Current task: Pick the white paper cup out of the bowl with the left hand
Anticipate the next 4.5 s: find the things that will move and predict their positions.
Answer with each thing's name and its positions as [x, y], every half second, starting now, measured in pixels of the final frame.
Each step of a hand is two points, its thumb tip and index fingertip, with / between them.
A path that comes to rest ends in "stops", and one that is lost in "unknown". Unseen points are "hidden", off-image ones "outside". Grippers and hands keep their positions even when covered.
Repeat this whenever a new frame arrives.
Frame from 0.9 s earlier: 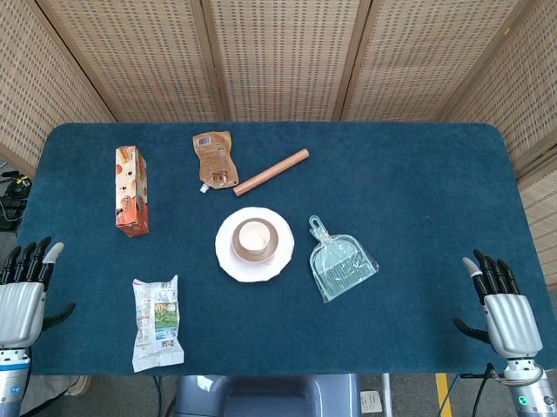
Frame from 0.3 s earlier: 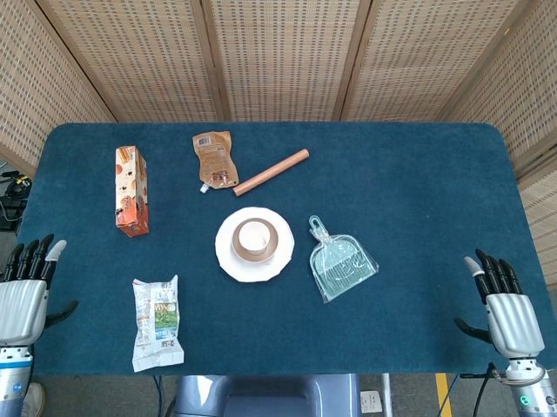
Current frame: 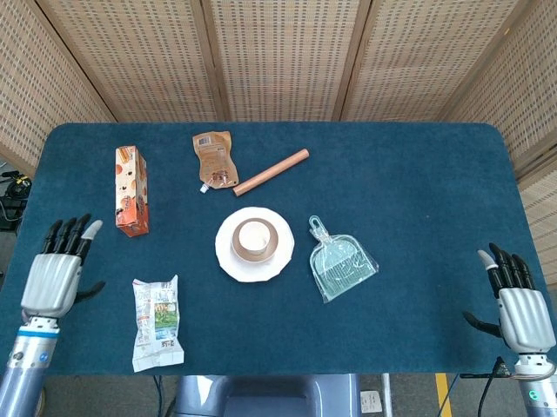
white paper cup: [254, 237] [254, 237] [254, 237] [254, 238] [252, 236] [221, 219] [185, 234] [184, 236] [183, 238] [182, 240]
left robot hand: [104, 283]/[100, 222] [180, 254]/[198, 205] [232, 243]/[254, 202] [244, 251]/[265, 214] [246, 249]/[265, 215] [211, 234]/[231, 195] [176, 248]/[193, 211] [150, 261]/[159, 217] [124, 274]/[125, 224] [97, 288]/[91, 230]
right robot hand: [464, 314]/[480, 252] [480, 304]/[505, 242] [498, 295]/[530, 235] [502, 294]/[536, 234] [504, 293]/[540, 233] [503, 294]/[537, 234] [497, 296]/[529, 235] [490, 299]/[519, 238] [484, 301]/[508, 241] [477, 304]/[498, 243]

